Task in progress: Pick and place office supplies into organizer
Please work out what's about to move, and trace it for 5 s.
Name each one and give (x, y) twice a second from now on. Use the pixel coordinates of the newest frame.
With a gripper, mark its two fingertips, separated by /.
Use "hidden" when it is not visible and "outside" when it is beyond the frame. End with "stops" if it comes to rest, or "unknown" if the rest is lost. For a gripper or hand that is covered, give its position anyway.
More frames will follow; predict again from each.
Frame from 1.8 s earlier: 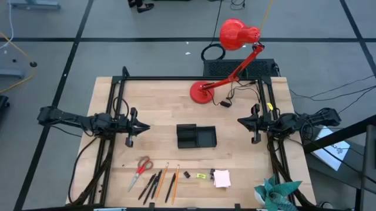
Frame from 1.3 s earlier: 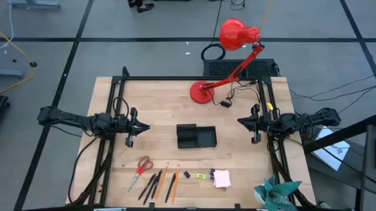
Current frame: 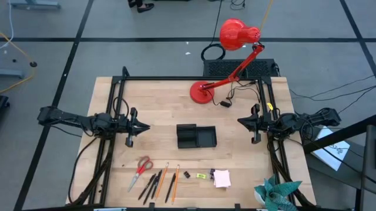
robot's right gripper: (237, 121)/(237, 121) (237, 121)/(237, 121) (237, 121)/(237, 121) (237, 121)/(237, 121) (237, 121)/(237, 121) (239, 130)/(239, 130) (233, 151)/(233, 150) (224, 175)/(223, 169) (218, 192)/(217, 182) (221, 186)/(221, 176) (224, 175)/(224, 165)

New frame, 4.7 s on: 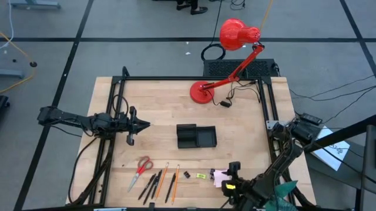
pink sticky note pad: (222, 179) (222, 179) (222, 179) (222, 179) (222, 178) (221, 175) (221, 172) (220, 170) stops
robot's right gripper: (223, 182)/(223, 173) (222, 174)/(222, 164) (221, 184)/(220, 174) (221, 192)/(220, 182) (223, 193)/(223, 186) (225, 184)/(225, 178) (224, 179)/(224, 173) (224, 179)/(223, 173) (222, 176)/(222, 173) (222, 173)/(222, 173) (224, 173)/(224, 173)

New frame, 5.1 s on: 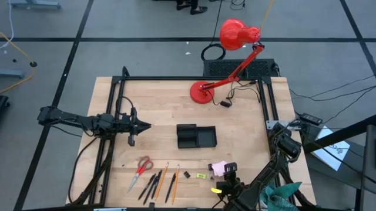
pink sticky note pad: (221, 169) (222, 162) (207, 147) (206, 134) (207, 134) (208, 135) (208, 136) (206, 136) (207, 136) stops
robot's right gripper: (224, 173)/(224, 173) (226, 166)/(226, 166) (211, 152)/(211, 152) (209, 139)/(209, 139) (210, 139)/(210, 139) (210, 139)/(210, 139) (210, 140)/(210, 140) (208, 140)/(208, 140) (211, 139)/(211, 139) (210, 142)/(210, 141) (211, 142)/(211, 140)

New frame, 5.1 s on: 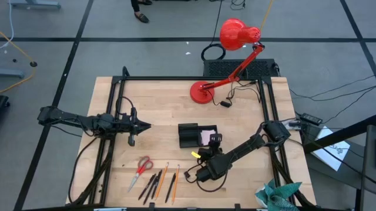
robot's left gripper: (151, 125)/(151, 127) (151, 125)/(151, 127) (151, 125)/(151, 127) (151, 125)/(151, 127) (152, 128)/(152, 130) (152, 136)/(152, 138) (156, 160)/(156, 162) (167, 168)/(167, 170) (167, 170)/(169, 172) (168, 169)/(170, 171) (164, 171)/(170, 177)
robot's right gripper: (210, 141)/(211, 139) (200, 146)/(200, 146) (212, 150)/(212, 150) (227, 133)/(227, 133) (233, 131)/(233, 131) stops

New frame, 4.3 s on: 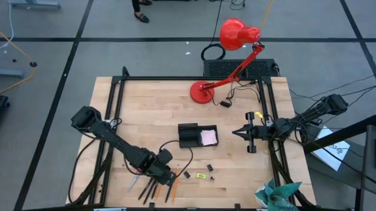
robot's left gripper: (168, 169)/(170, 171) (166, 169)/(171, 175) (164, 169)/(170, 176) (164, 167)/(170, 173) (162, 167)/(168, 174) (163, 165)/(168, 172) (163, 164)/(168, 171) (165, 165)/(167, 169) (171, 164)/(172, 168) (173, 160)/(175, 164) (169, 162)/(172, 167)

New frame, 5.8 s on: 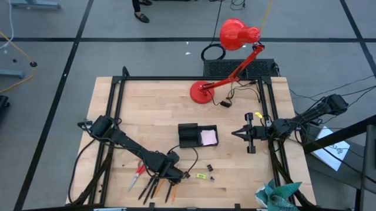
orange pencil: (163, 181) (165, 176) (167, 171) (169, 168) hidden hidden hidden hidden hidden hidden hidden
black pen: (157, 184) (155, 182) (153, 179) stops
black pen: (150, 190) (147, 187) (144, 184) (142, 181) stops
black pen: (147, 186) (145, 184) (143, 181) stops
robot's left gripper: (167, 167)/(170, 171) (169, 167)/(170, 168) (177, 164)/(178, 165) (184, 159)/(184, 160) (198, 153)/(198, 154) (204, 133)/(204, 135) (206, 122)/(206, 123) (202, 121)/(202, 122) (197, 123)/(197, 124) (195, 122)/(195, 123) (196, 120)/(196, 124)

